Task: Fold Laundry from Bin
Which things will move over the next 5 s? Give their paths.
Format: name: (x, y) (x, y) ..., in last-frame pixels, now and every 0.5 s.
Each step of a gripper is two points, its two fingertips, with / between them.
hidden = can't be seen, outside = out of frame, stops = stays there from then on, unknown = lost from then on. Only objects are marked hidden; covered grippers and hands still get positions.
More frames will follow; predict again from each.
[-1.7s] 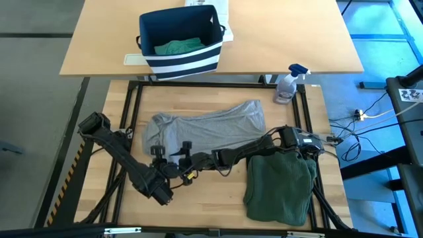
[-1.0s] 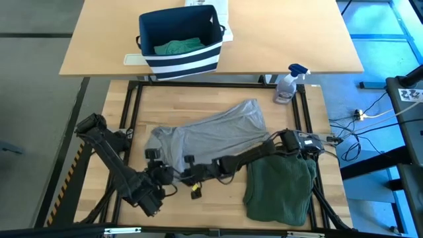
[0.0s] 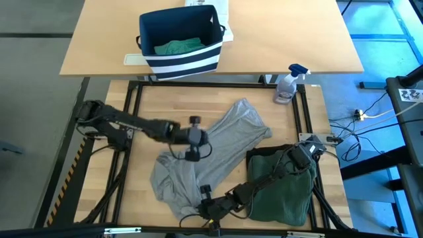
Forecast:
gray t-shirt: (206, 158) (206, 158) (206, 157) (207, 154) (201, 153) (199, 153) (199, 153) (198, 153) (197, 154) (197, 154) (200, 158)
robot's left gripper: (206, 140)/(206, 140) (214, 140)/(214, 140) (210, 135)/(210, 135) (193, 126)/(193, 126) (177, 131)/(177, 131) (178, 130)/(178, 131) (183, 160)/(184, 161) (185, 181)/(185, 182) (162, 206)/(162, 208) (180, 182)/(180, 183) (176, 187)/(176, 189)
robot's right gripper: (196, 211)/(196, 211) (195, 210)/(195, 210) (196, 211)/(196, 210) (210, 207)/(210, 207) (221, 202)/(221, 202) (227, 197)/(227, 196) (225, 192)/(225, 192) (224, 191)/(224, 190) (225, 190)/(224, 189) (226, 193)/(226, 192) (234, 211)/(230, 201)

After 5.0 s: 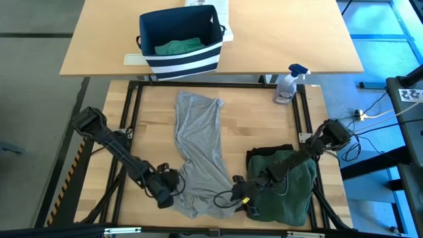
robot's left gripper: (176, 187)/(176, 189) (159, 201)/(160, 203) (180, 187)/(180, 187) (179, 193)/(179, 194) (180, 196)/(180, 196) (177, 193)/(177, 194) (163, 206)/(163, 207) (161, 204)/(161, 204) (168, 199)/(168, 199) (185, 182)/(185, 182) (194, 189)/(194, 189)
robot's right gripper: (234, 211)/(230, 201) (237, 213)/(232, 201) (219, 160)/(220, 151) (220, 119)/(221, 118) (213, 123)/(213, 123) (217, 117)/(217, 117) (223, 112)/(223, 112) (223, 108)/(223, 108) (223, 103)/(223, 102) (222, 98)/(226, 93) (221, 102)/(224, 99)

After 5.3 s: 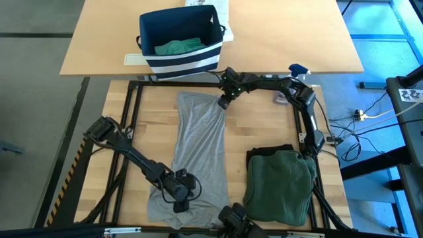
robot's left gripper: (192, 195)/(192, 195) (188, 201)/(188, 201) (190, 198)/(190, 198) (186, 185)/(186, 188) (171, 183)/(172, 186) (168, 185)/(169, 188) (163, 191)/(164, 194) (160, 202)/(159, 205) (163, 216)/(162, 221) (167, 213)/(161, 224) (163, 206)/(159, 216)
robot's right gripper: (221, 101)/(223, 99) (226, 94)/(226, 93) (230, 93)/(231, 90) (232, 106)/(235, 98) (225, 141)/(225, 134) (217, 186)/(217, 178) (221, 193)/(221, 185) (228, 189)/(228, 181) (224, 180)/(224, 172) (222, 175)/(223, 167) (221, 175)/(222, 167)

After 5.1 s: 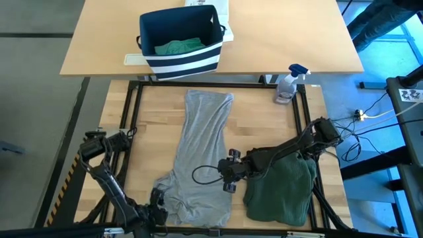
robot's left gripper: (163, 202)/(160, 212) (163, 200)/(161, 207) (163, 206)/(163, 206) (169, 202)/(169, 202) (182, 188)/(182, 188) (185, 186)/(185, 186) (188, 193)/(188, 193) (189, 192)/(189, 192) (171, 191)/(169, 196) (168, 190)/(168, 201) (174, 188)/(175, 201)
robot's right gripper: (221, 176)/(222, 168) (219, 179)/(221, 171) (200, 186)/(200, 177) (198, 184)/(199, 175) (203, 181)/(204, 172) (193, 195)/(193, 186) (186, 199)/(186, 189) (186, 194)/(186, 191) stops

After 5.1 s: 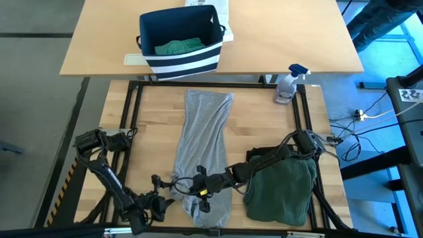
robot's left gripper: (175, 185)/(175, 199) (177, 179)/(177, 189) (174, 178)/(174, 179) (181, 173)/(181, 174) (199, 172)/(199, 172) (207, 171)/(203, 175) (201, 176)/(194, 183) (198, 174)/(194, 182) (189, 178)/(188, 186) (191, 178)/(190, 184) (205, 182)/(204, 189)
robot's right gripper: (185, 193)/(185, 193) (186, 195)/(186, 195) (193, 201)/(192, 200) (207, 191)/(207, 181) (218, 184)/(219, 174) stops

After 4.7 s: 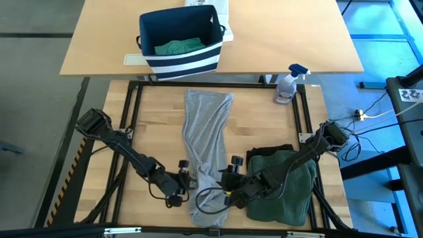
robot's left gripper: (196, 183)/(195, 189) (209, 177)/(208, 183) (218, 161)/(217, 167) (196, 164)/(195, 170) (196, 184)/(195, 190) (197, 191)/(196, 197) (191, 199)/(190, 205) (192, 195)/(191, 201) (192, 196)/(191, 202) (186, 201)/(185, 207) (184, 198)/(183, 204)
robot's right gripper: (217, 181)/(219, 171) (217, 181)/(219, 171) (217, 181)/(219, 171) (210, 178)/(212, 168) (201, 174)/(202, 165) (200, 175)/(200, 169) (218, 154)/(219, 154) (200, 168)/(200, 168) (200, 171)/(200, 171) (205, 163)/(205, 163) (218, 171)/(218, 171)

